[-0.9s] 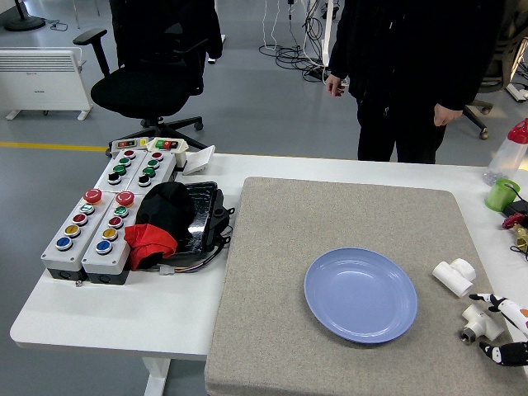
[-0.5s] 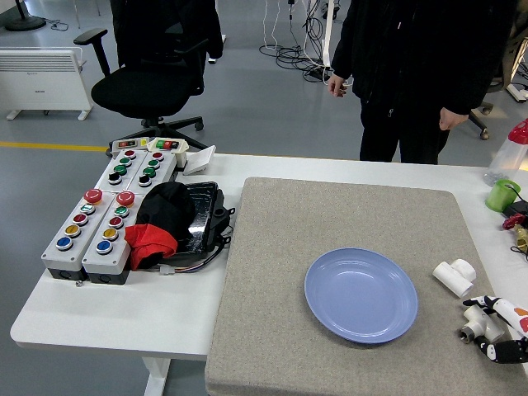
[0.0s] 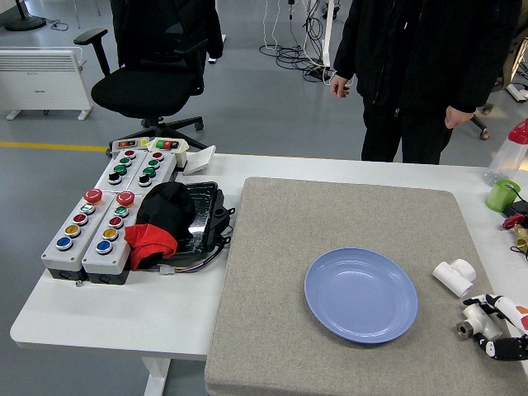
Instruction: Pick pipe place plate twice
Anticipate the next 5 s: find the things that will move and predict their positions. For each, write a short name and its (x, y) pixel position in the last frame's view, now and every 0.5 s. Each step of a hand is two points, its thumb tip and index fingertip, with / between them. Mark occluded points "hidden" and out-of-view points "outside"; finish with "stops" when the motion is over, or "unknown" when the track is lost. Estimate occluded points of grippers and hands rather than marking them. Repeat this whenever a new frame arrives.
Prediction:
white pipe tee with metal end: (478, 323) (451, 293) (392, 280) (359, 282) (349, 284) (344, 286) stops
black and white robot hand: (474, 336)/(464, 302) (450, 306)/(435, 272) (393, 291)/(375, 260) (360, 292)/(343, 263) (351, 294)/(334, 265) (346, 297)/(329, 268) (342, 298)/(333, 256) (372, 274)/(375, 223) (444, 274)/(455, 226) (448, 287)/(461, 242) (443, 289)/(452, 248)
human hand on the left: (341, 96)/(336, 97) (332, 96)/(327, 96) (327, 93)/(322, 94) (321, 88)/(317, 92) (332, 92)/(329, 96) (346, 97)/(341, 101) (360, 103)/(353, 107) (355, 115)/(349, 119) (334, 126)/(329, 130) (340, 128)/(335, 131) (364, 113)/(359, 117)
human hand on the right: (446, 126)/(451, 127) (439, 121)/(444, 122) (437, 118)/(442, 119) (441, 118)/(446, 119) (447, 124)/(452, 126) (457, 138)/(462, 141) (477, 154)/(481, 157) (479, 151)/(483, 155) (466, 139)/(470, 144) (469, 140)/(474, 144) (484, 152)/(488, 156)

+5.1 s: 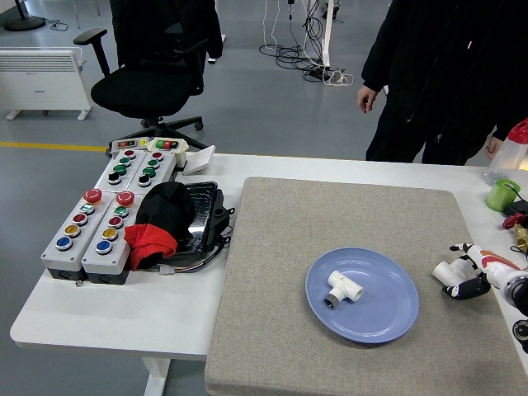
plain white pipe tee: (455, 277) (460, 259) (406, 266) (387, 296) (383, 304) (383, 304) (383, 304) (383, 304) (383, 304) (383, 304) (383, 299)
black and white robot hand: (443, 289)/(450, 248) (447, 273)/(449, 244) (398, 284)/(391, 252) (382, 316)/(370, 283) (380, 317)/(370, 260) (448, 199)/(472, 161) outside outside outside outside outside
human hand on the left: (369, 110)/(365, 113) (375, 113)/(370, 116) (363, 101)/(360, 105) (351, 92)/(348, 96) (365, 106)/(361, 109) (394, 118)/(389, 116) (389, 130)/(384, 125) (379, 152)/(373, 153) (358, 110)/(351, 114) (398, 282)/(375, 317) (379, 283)/(369, 310)
human hand on the right: (488, 154)/(491, 158) (495, 152)/(498, 156) (469, 137)/(474, 140) (460, 124)/(464, 126) (483, 138)/(487, 141) outside (521, 166)/(525, 169) (523, 167)/(526, 170) outside outside (490, 145)/(493, 148)

